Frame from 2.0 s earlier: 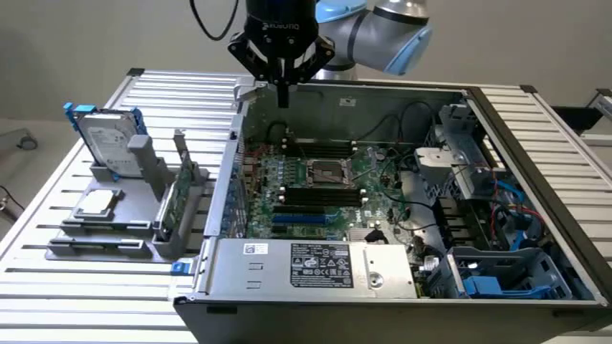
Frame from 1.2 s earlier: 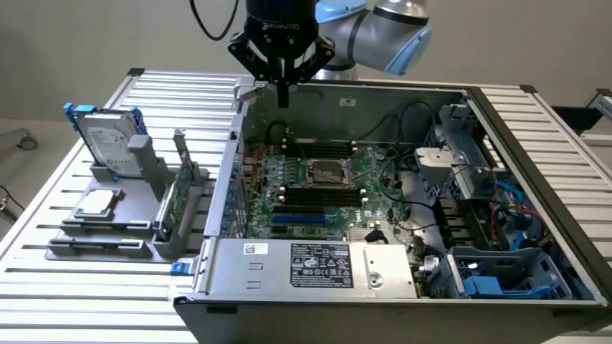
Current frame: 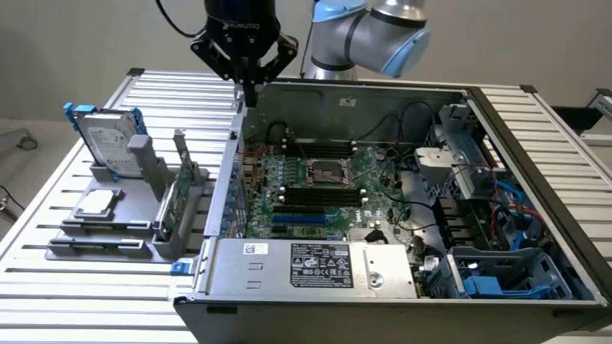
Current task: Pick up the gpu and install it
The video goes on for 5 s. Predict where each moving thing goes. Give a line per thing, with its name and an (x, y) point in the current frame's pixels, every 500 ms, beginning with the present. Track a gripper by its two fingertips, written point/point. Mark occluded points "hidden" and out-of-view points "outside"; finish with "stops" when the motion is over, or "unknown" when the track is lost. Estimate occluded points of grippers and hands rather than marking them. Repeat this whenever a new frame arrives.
gripper: (252, 103)/(252, 103) (235, 104)/(235, 104) (219, 105)/(218, 105) (202, 107)/(202, 107) (186, 108)/(185, 108) (170, 110)/(170, 110) (162, 113)/(161, 113) stops

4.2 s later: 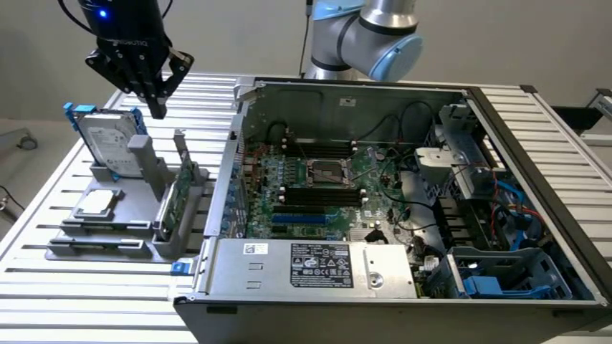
gripper: (160, 116)/(160, 116) (160, 116)/(160, 116) (160, 116)/(160, 116) (165, 117)/(154, 116) (171, 119)/(148, 117) (171, 128)/(148, 126) (170, 137)/(147, 136) (170, 145)/(147, 144) (170, 153)/(147, 151) (170, 159)/(147, 158) (170, 165)/(148, 164)

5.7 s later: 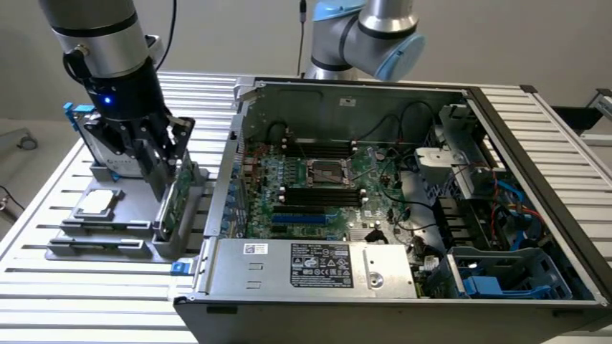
gripper: (172, 173)/(150, 172) (174, 177)/(152, 176) (176, 181)/(154, 180) (177, 185)/(156, 184) (179, 189)/(158, 188) (180, 192)/(160, 191) stops

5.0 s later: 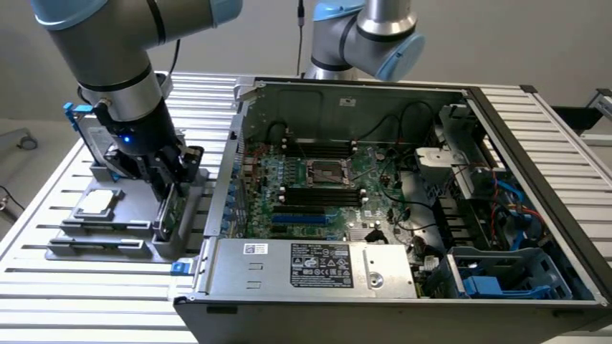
green graphics card: (175, 199) (174, 200) (174, 200) (174, 200) (173, 198) (169, 191) (165, 184) (161, 176) (158, 167) (158, 157) (162, 147)
gripper: (183, 193)/(163, 192) (180, 193)/(167, 193) (179, 193)/(168, 193) (179, 193)/(168, 193) (178, 192)/(168, 191) (175, 183)/(164, 183) (171, 174)/(160, 173) (167, 163)/(156, 163) (163, 152)/(151, 152) (162, 141)/(150, 141) (167, 130)/(154, 129)

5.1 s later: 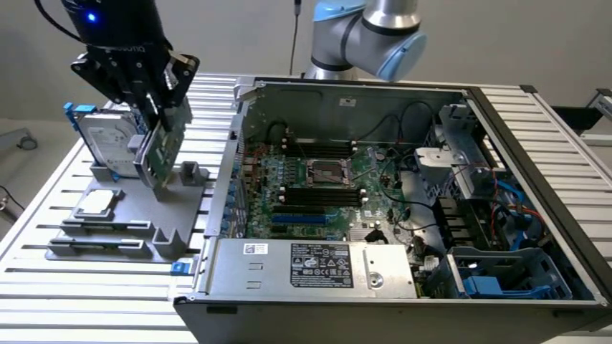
green graphics card: (163, 145) (172, 137) (182, 130) (197, 128) (213, 127) (231, 131) (249, 136) (267, 140) (286, 145) (305, 150) (323, 155)
gripper: (169, 127)/(156, 127) (177, 115)/(163, 114) (188, 106)/(174, 105) (205, 106)/(191, 105) (223, 106)/(209, 105) (241, 108)/(227, 107) (260, 114)/(247, 113) (278, 120)/(265, 119) (296, 126)/(283, 125) (313, 131)/(300, 130) (329, 136)/(317, 135)

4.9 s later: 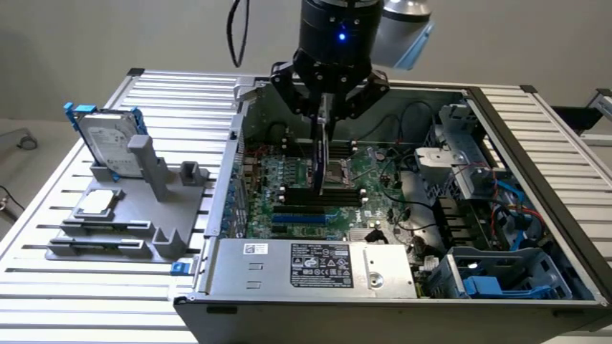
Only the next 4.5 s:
green graphics card: (320, 154) (333, 160) (336, 164) (336, 166) stops
gripper: (326, 135)/(313, 134) (337, 139)/(324, 139) (340, 144)/(328, 143) (340, 148)/(328, 147) stops

